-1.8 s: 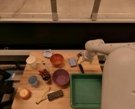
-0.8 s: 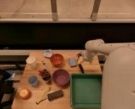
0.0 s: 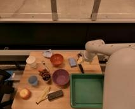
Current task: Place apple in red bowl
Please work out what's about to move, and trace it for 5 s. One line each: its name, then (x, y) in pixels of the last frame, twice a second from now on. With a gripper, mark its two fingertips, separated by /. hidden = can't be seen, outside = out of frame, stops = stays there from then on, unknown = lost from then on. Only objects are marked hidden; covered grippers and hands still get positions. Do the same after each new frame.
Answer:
robot's right gripper: (79, 63)/(91, 63) (73, 61)/(84, 58) (62, 60)/(72, 54) (48, 68)/(57, 58) (48, 68)/(57, 58) (40, 73)/(48, 61) (29, 81)/(36, 68) (29, 81)/(36, 68) (21, 87)/(28, 72) (15, 92)/(19, 77) (18, 98)/(21, 83)

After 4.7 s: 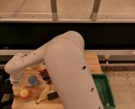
red-yellow apple: (25, 94) (25, 94) (25, 94) (25, 94) (25, 94) (24, 92) (23, 86) (27, 73) (36, 71) (45, 68) (50, 64)
robot's right gripper: (15, 95)/(18, 80) (21, 99)/(24, 84) (21, 101)/(25, 87) (20, 102)/(24, 88) (23, 100)/(26, 88) (24, 94)/(24, 91) (22, 88)/(23, 87) (27, 74)/(28, 73) (46, 67)/(47, 66) (50, 67)/(51, 66) (51, 65)/(51, 65)

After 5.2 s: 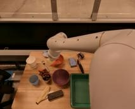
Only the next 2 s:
red-yellow apple: (51, 62) (53, 60) (55, 58) (56, 59) (56, 60)
robot's right gripper: (52, 62)/(53, 61) (56, 58)/(56, 57) (55, 58)/(58, 56) (54, 59)/(62, 53) (53, 62)/(62, 55)

